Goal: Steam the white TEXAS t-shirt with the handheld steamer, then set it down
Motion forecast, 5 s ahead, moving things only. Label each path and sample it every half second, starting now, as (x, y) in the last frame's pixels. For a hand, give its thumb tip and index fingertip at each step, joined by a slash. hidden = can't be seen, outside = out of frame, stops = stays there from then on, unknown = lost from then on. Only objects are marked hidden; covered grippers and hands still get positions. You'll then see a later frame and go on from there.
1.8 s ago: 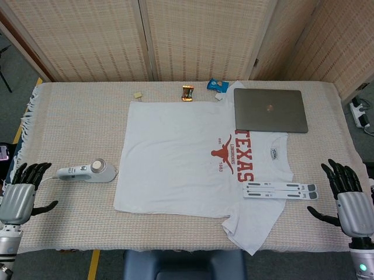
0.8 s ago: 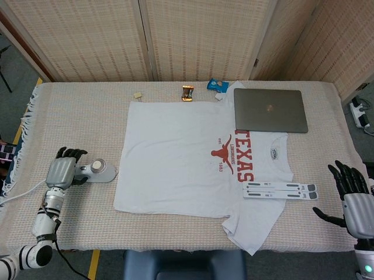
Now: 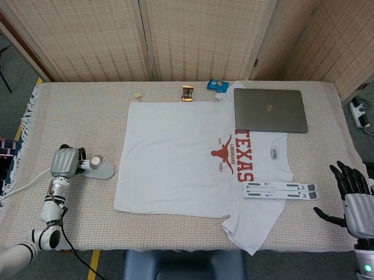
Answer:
white handheld steamer: (89, 167) (92, 164) (101, 161) (132, 158) (155, 163) (163, 168) (146, 163) (120, 154) (152, 164) (159, 167) (156, 170)
left robot hand: (84, 170)/(84, 156) (86, 167)/(88, 153) (93, 163)/(96, 149) (123, 158)/(127, 145) (147, 163)/(150, 150) (155, 167)/(159, 155) (139, 163)/(142, 151) (114, 156)/(115, 143) (144, 164)/(148, 152) (150, 168)/(154, 155) (148, 170)/(152, 158)
right robot hand: (314, 208)/(330, 166) (294, 207)/(297, 173) (267, 206)/(256, 182) (242, 208)/(226, 191) (233, 210)/(218, 194) stops

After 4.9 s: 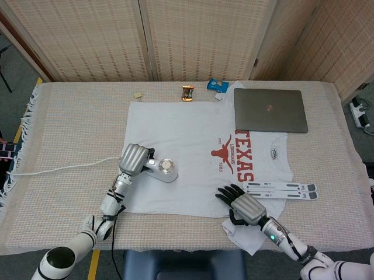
white handheld steamer: (157, 168) (154, 181) (147, 180) (138, 160) (139, 163) (142, 176) (135, 188) (97, 161) (80, 157) stops
left robot hand: (148, 169)/(152, 156) (146, 180)/(152, 169) (139, 179)/(145, 169) (132, 162)/(134, 150) (133, 165)/(135, 154) (134, 177)/(139, 166) (127, 188)/(134, 177) (91, 165)/(90, 153) (75, 163)/(71, 150) (75, 164)/(68, 136) (72, 164)/(59, 131)
right robot hand: (231, 209)/(216, 195) (231, 210)/(216, 195) (232, 209)/(217, 195) (233, 208)/(217, 194) (232, 208)/(217, 193) (232, 208)/(216, 194) (233, 207)/(217, 192) (246, 199)/(231, 181) (252, 199)/(237, 179) (255, 198)/(240, 178) (260, 196)/(245, 175)

